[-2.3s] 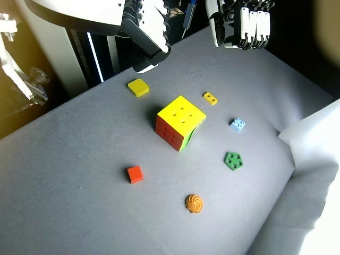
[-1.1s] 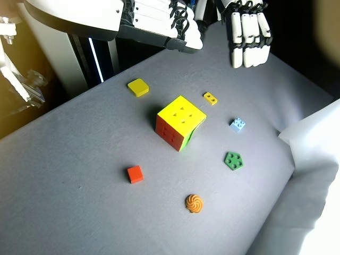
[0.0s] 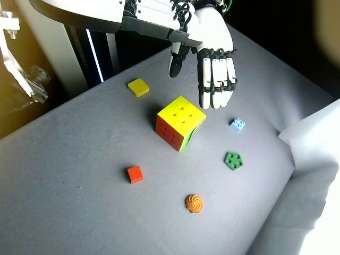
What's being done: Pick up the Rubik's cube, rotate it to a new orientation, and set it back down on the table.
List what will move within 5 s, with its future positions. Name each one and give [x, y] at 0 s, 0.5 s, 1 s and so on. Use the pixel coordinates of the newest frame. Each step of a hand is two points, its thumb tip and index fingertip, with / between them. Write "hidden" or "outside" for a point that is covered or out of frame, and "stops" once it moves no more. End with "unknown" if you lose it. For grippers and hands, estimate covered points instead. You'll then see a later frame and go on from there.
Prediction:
Rubik's cube: [180, 123] [180, 123] [180, 123] [180, 123] [180, 123] [180, 123] [180, 123] [180, 123] [180, 123] [166, 120] [171, 119]
left robot hand: [154, 24]/[200, 43] [154, 24]/[201, 43] [154, 24]/[201, 42] [154, 24]/[201, 42] [154, 24]/[202, 42] [154, 24]/[202, 42] [154, 27]/[204, 47] [154, 31]/[208, 52] [154, 35]/[211, 57] [146, 52]/[199, 72] [142, 60]/[193, 78]
right robot hand: [173, 76]/[205, 108] [172, 85]/[205, 118] [170, 95]/[205, 129] [168, 103]/[203, 138] [170, 107]/[204, 142] [168, 108]/[205, 145] [167, 108]/[204, 145] [167, 108]/[203, 144] [167, 108]/[202, 144] [157, 102]/[184, 140] [162, 98]/[191, 139]

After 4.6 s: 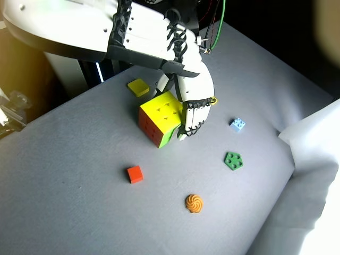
Rubik's cube: [163, 119] [174, 119] [179, 119] [180, 118] stops
left robot hand: [144, 56]/[197, 74] [141, 61]/[192, 79] [133, 82]/[175, 100] [121, 109]/[103, 119] [118, 113]/[100, 123] [124, 112]/[107, 122] [129, 112]/[113, 120] [134, 116]/[120, 124] [135, 120]/[122, 128] [127, 118]/[113, 126] [123, 119]/[109, 127]
right robot hand: [155, 100]/[180, 139] [164, 98]/[194, 139] [171, 96]/[201, 139] [169, 95]/[205, 140] [170, 94]/[205, 138] stops

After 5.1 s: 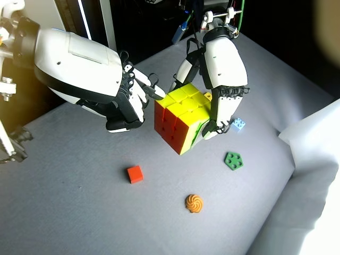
Rubik's cube: [183, 118] [184, 118] [185, 117] [185, 117] [185, 117] [187, 117] [189, 117] [191, 117] stops
left robot hand: [122, 119]/[108, 127] [124, 114]/[111, 122] [124, 114]/[111, 121] [122, 116]/[109, 123] [121, 118]/[107, 125] [124, 124]/[111, 131] [128, 131]/[117, 138] [132, 134]/[121, 141] [135, 136]/[125, 143] [138, 136]/[127, 143] [139, 133]/[128, 140]
right robot hand: [172, 94]/[205, 138] [173, 94]/[207, 138] [174, 94]/[208, 138] [174, 94]/[208, 138] [174, 94]/[208, 138] [175, 94]/[210, 138] [176, 94]/[213, 138] [178, 94]/[215, 137] stops

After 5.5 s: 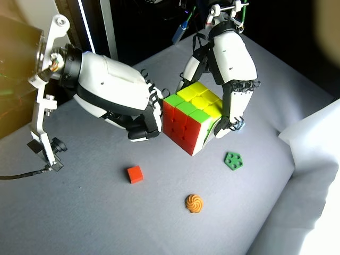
Rubik's cube: [193, 117] [191, 117] [186, 117] [185, 118] [179, 118] [176, 118] [176, 118] [172, 121] [169, 123] [167, 121] [165, 119]
left robot hand: [141, 130]/[130, 137] [145, 118]/[133, 123] [143, 107]/[128, 112] [135, 107]/[118, 113] [134, 108]/[116, 114] [133, 108]/[116, 114] [133, 107]/[116, 113] [133, 107]/[116, 113] [133, 107]/[116, 113] stops
right robot hand: [179, 93]/[217, 136] [179, 92]/[216, 137] [177, 92]/[209, 137] [178, 95]/[205, 137] [174, 97]/[196, 137] [171, 97]/[192, 137] [171, 97]/[192, 138] [169, 95]/[196, 142] [168, 94]/[201, 144] [172, 91]/[218, 136] [176, 88]/[235, 128]

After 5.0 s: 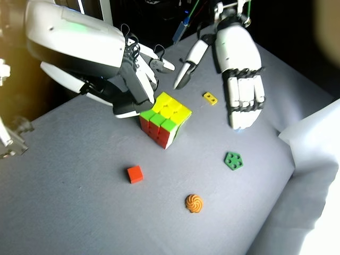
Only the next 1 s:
left robot hand: [131, 106]/[115, 112] [133, 97]/[118, 101] [132, 89]/[118, 93]
right robot hand: [176, 88]/[235, 128] [180, 70]/[242, 110] [175, 64]/[236, 107]

